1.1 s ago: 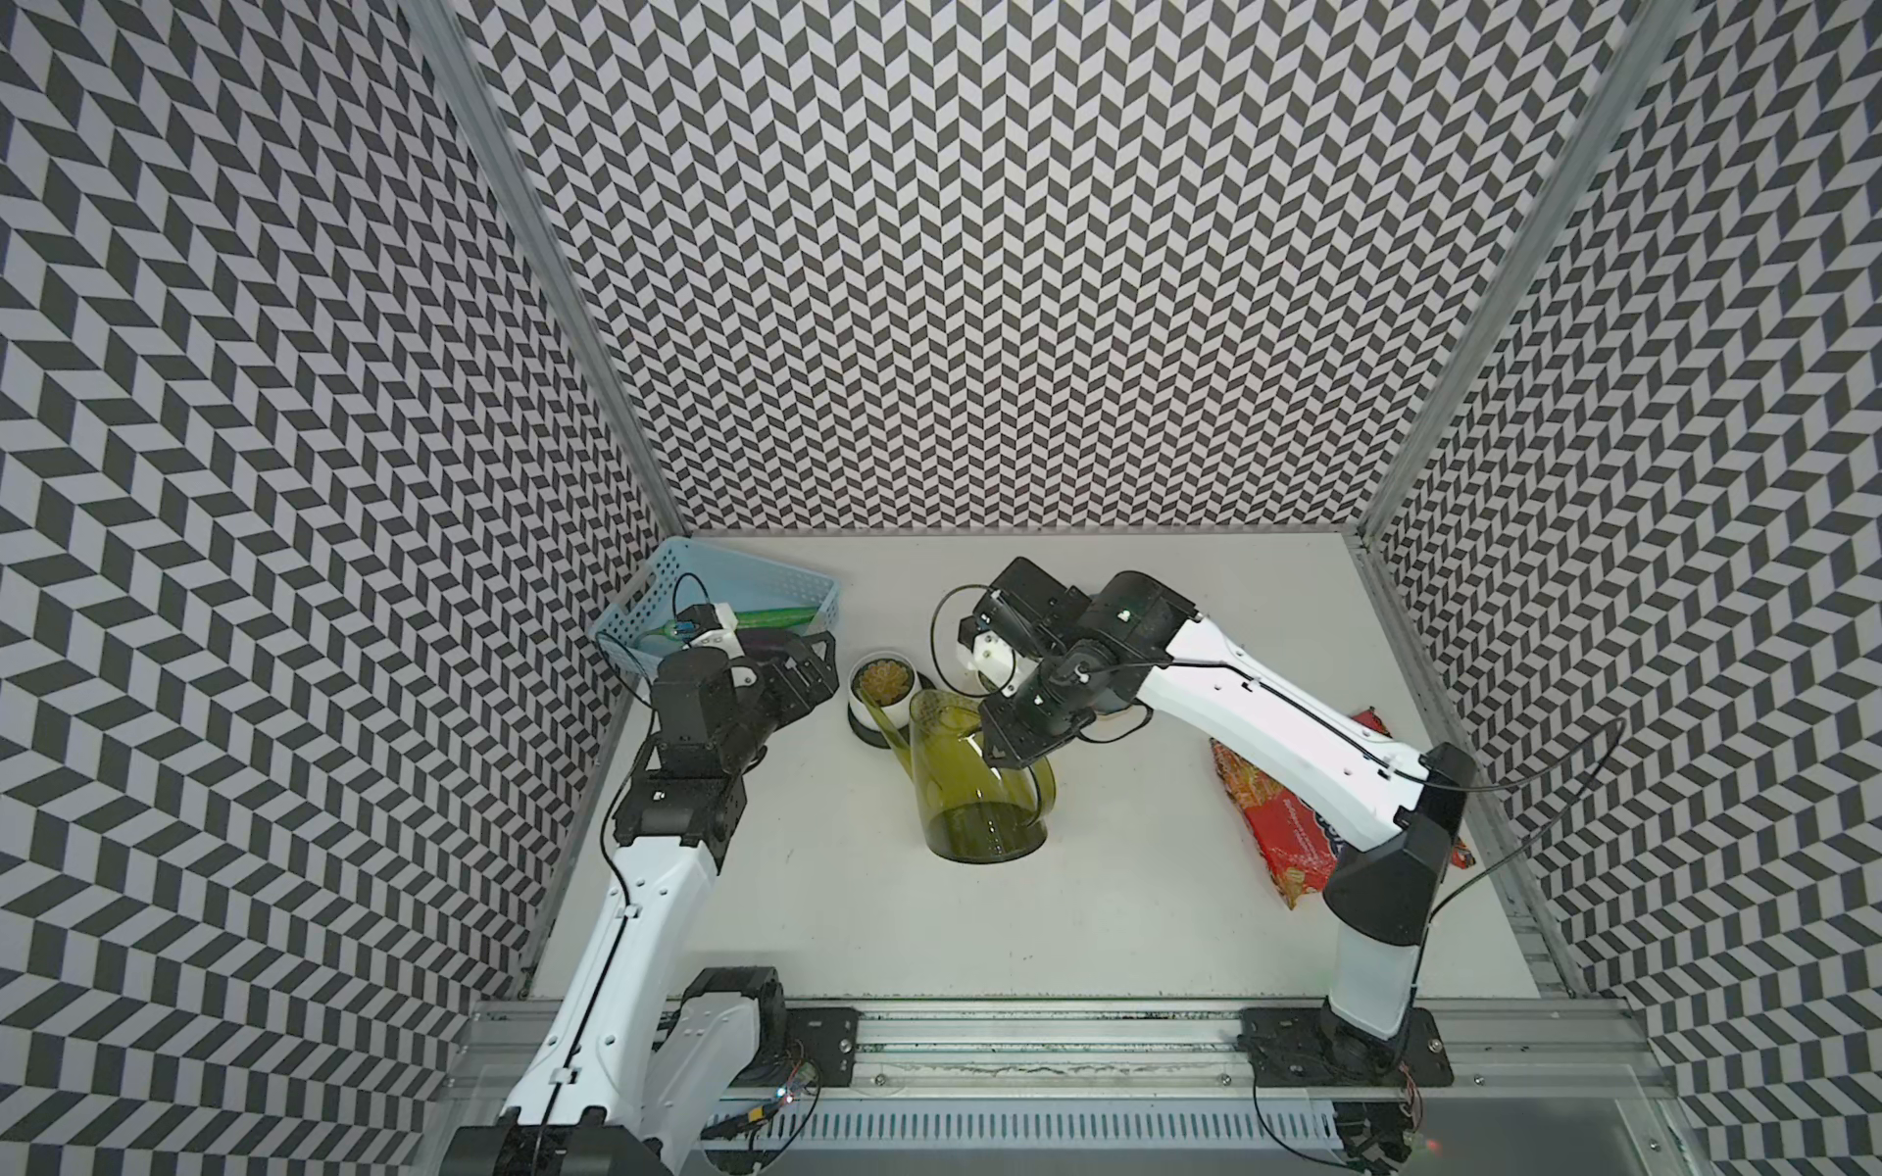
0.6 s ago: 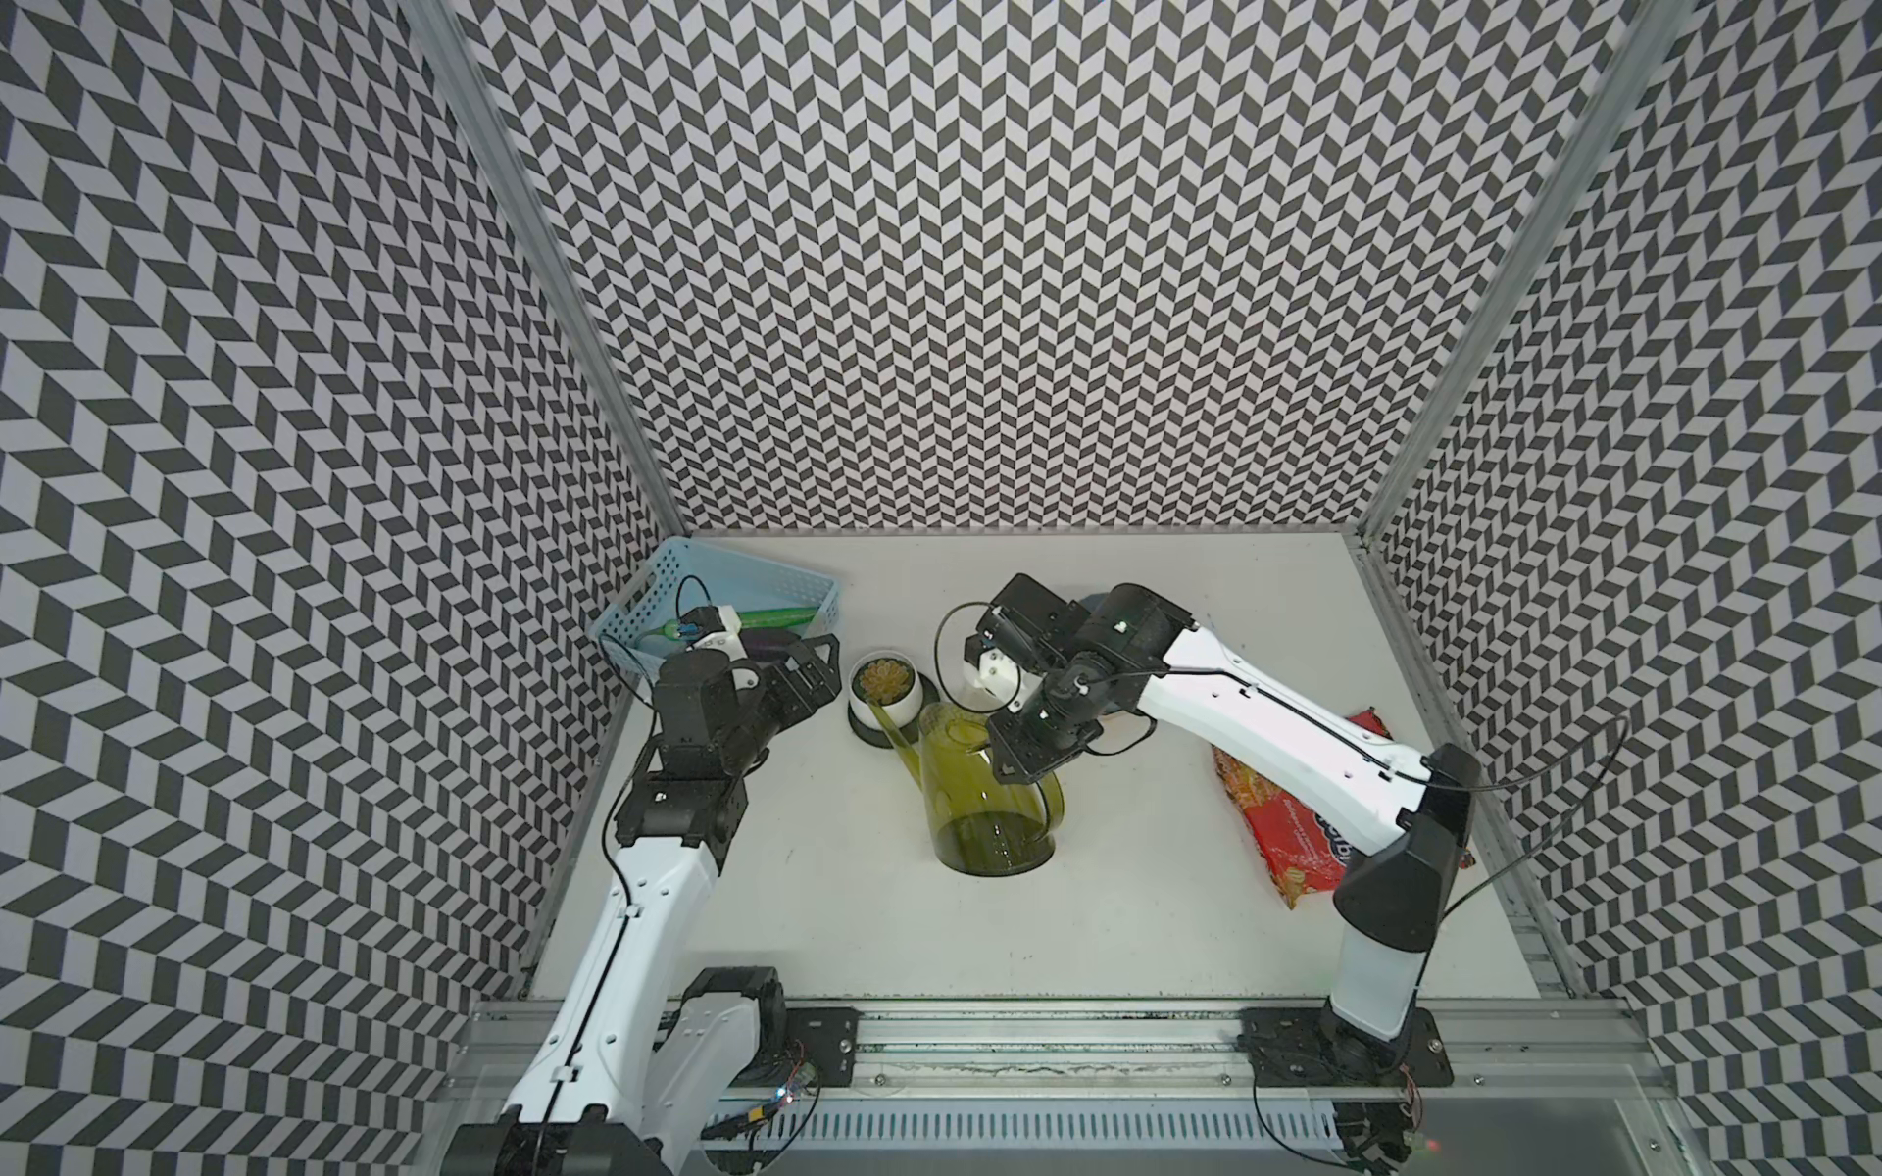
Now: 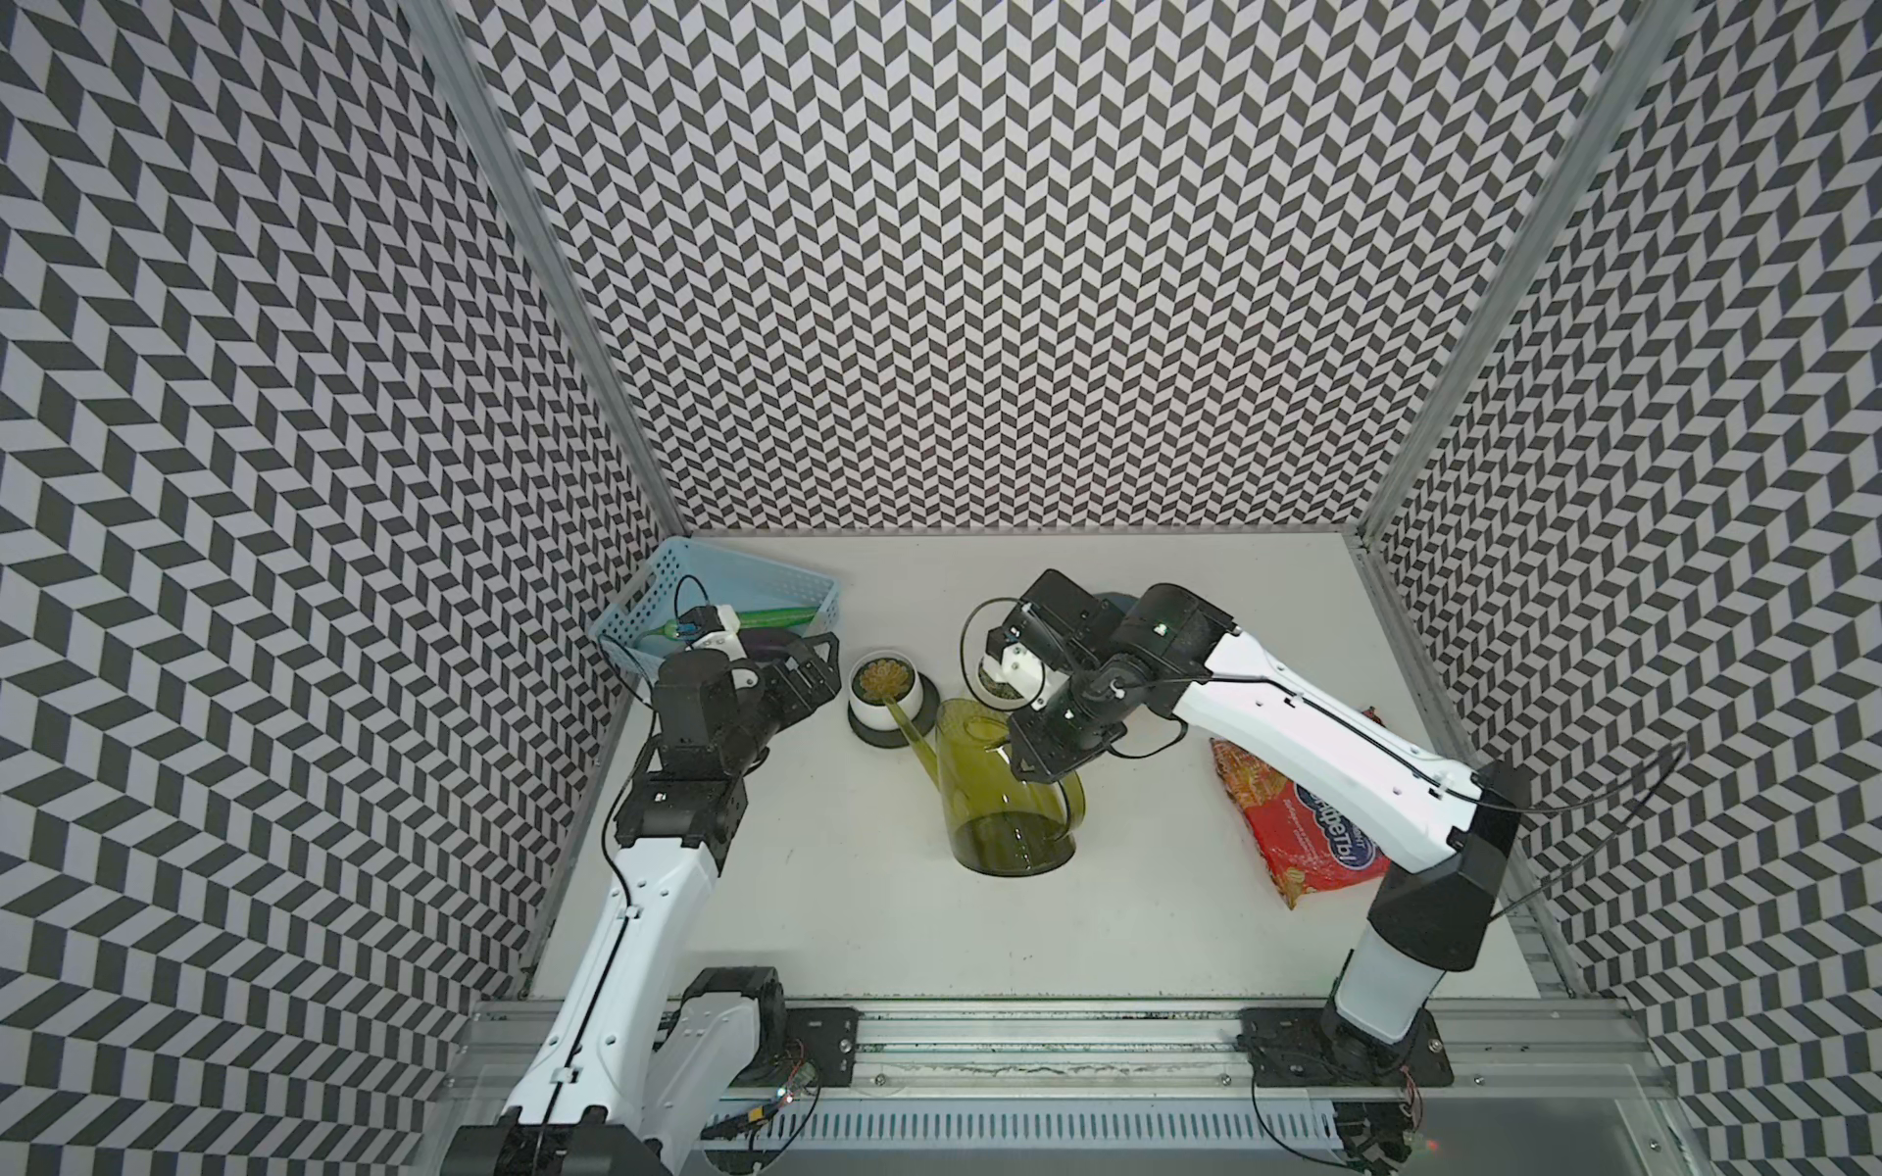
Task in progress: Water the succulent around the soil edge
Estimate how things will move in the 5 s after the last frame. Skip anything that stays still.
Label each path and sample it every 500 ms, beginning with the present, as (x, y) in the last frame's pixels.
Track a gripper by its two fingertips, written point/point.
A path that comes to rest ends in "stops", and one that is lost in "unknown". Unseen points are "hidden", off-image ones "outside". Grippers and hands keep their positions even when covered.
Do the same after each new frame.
translucent green watering can: (1006, 788) (1017, 776) (1020, 767) (1012, 756) (1003, 735) (995, 739) (986, 747) (975, 761) (986, 780) (1011, 788) (1042, 777)
robot's right gripper: (1017, 771)/(1036, 760) (1029, 763)/(1049, 753) (1033, 754)/(1053, 745) (1023, 741)/(1043, 733) (1013, 722)/(1032, 714) (1005, 724)/(1024, 716) (995, 732)/(1014, 724) (983, 747)/(1002, 738) (995, 767)/(1013, 757) (1016, 772)/(1035, 762) (1053, 760)/(1072, 750)

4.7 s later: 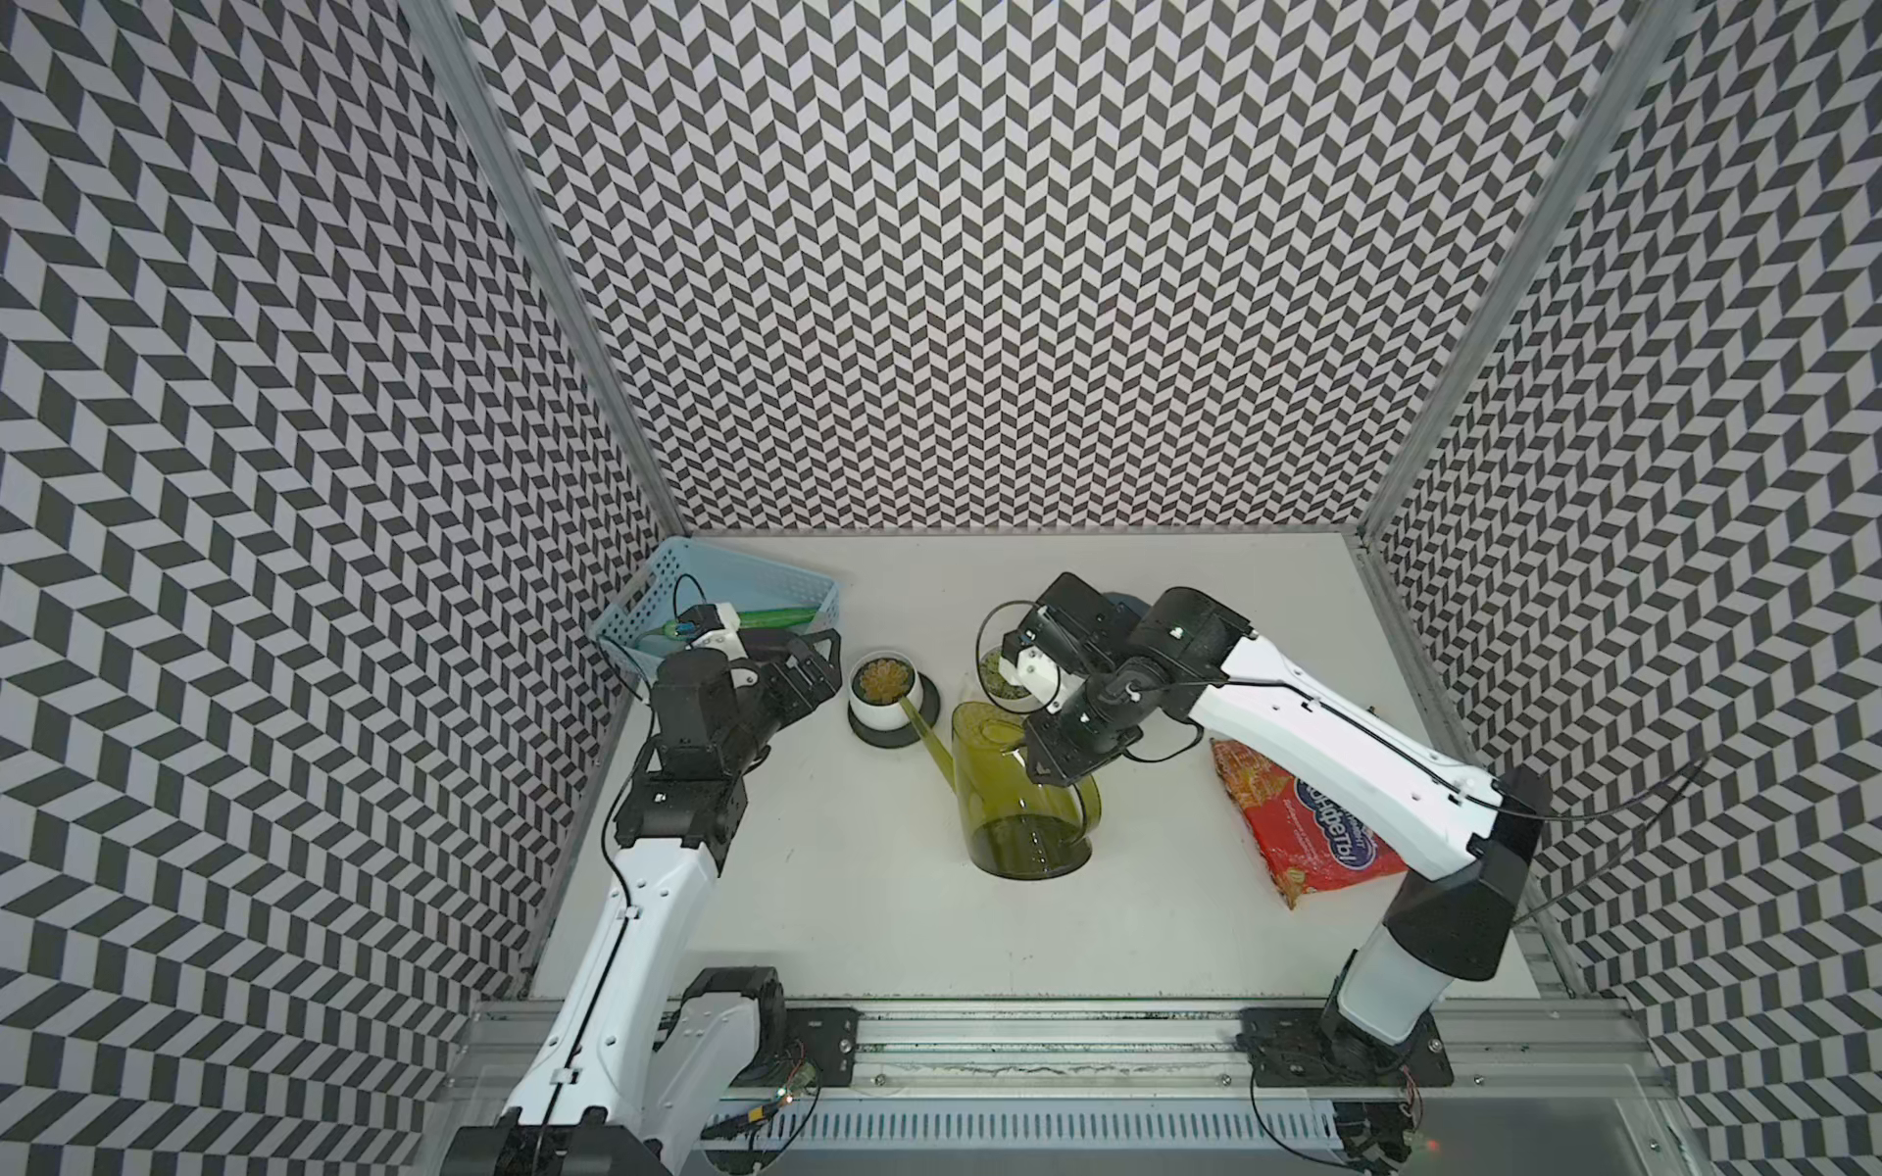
translucent green watering can: (1020, 788) (1056, 770) (1141, 629) (1176, 678) (1212, 726) (1182, 773) (1188, 791) stops
robot's left gripper: (776, 671)/(835, 637) (783, 672)/(841, 637) (791, 672)/(850, 639) (789, 671)/(848, 638) (788, 670)/(847, 637) (793, 669)/(853, 638) (795, 670)/(855, 640) (793, 670)/(853, 639) (790, 655)/(853, 624) (735, 688)/(810, 665) (714, 682)/(793, 665)
robot's right gripper: (1031, 776)/(1051, 765) (1073, 761)/(1093, 750) (1169, 655)/(1194, 650) (1243, 671)/(1269, 674) (1228, 744)/(1251, 749) (1190, 801)/(1212, 806) (1198, 831)/(1224, 838) (1176, 833)/(1240, 842) (1249, 622)/(1334, 654) (1308, 637)/(1388, 670) (1295, 664)/(1371, 690)

